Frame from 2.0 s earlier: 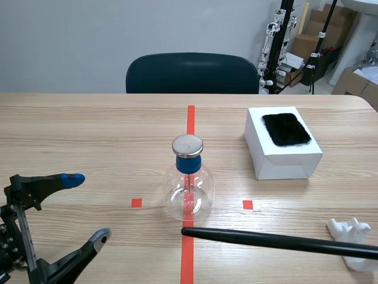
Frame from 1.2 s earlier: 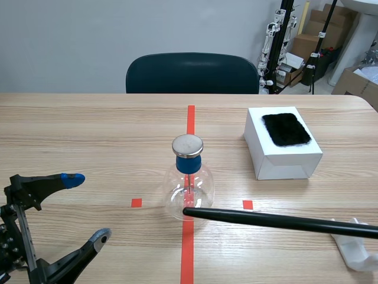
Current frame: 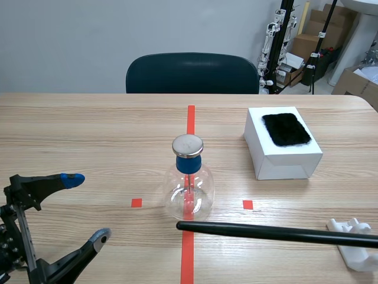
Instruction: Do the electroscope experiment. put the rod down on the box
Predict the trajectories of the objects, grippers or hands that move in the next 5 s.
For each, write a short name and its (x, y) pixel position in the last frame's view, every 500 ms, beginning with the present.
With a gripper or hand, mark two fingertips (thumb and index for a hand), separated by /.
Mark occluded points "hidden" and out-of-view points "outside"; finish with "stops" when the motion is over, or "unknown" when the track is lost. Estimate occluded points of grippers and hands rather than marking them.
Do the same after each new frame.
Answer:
black rod with red band: (292, 235) (308, 221) (311, 215) (305, 207) (303, 213) (306, 220) (304, 229) (298, 240) (292, 249) (288, 254) (285, 259)
hand on the left: outside outside outside (9, 82)/(13, 87) (4, 87)/(6, 90) (1, 86)/(2, 89) (9, 83)/(10, 86) (32, 77)/(33, 81) (49, 74)/(51, 78) (42, 78)/(42, 81) (34, 82)/(34, 85)
robot's right gripper: outside outside outside (365, 204)/(363, 195) (377, 206)/(375, 197) (376, 214)/(374, 206) (355, 236)/(352, 228) (343, 249)/(340, 241) (333, 254)/(330, 246) (329, 254)/(327, 246) (324, 261)/(321, 253)

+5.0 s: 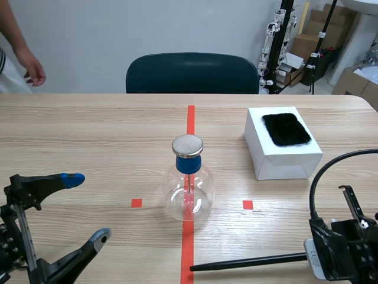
robot's right gripper: (324, 261)/(321, 253) (325, 261)/(321, 248) (335, 283)/(316, 229) outside/(311, 224) (331, 268)/(320, 202) (320, 246)/(324, 178) stops

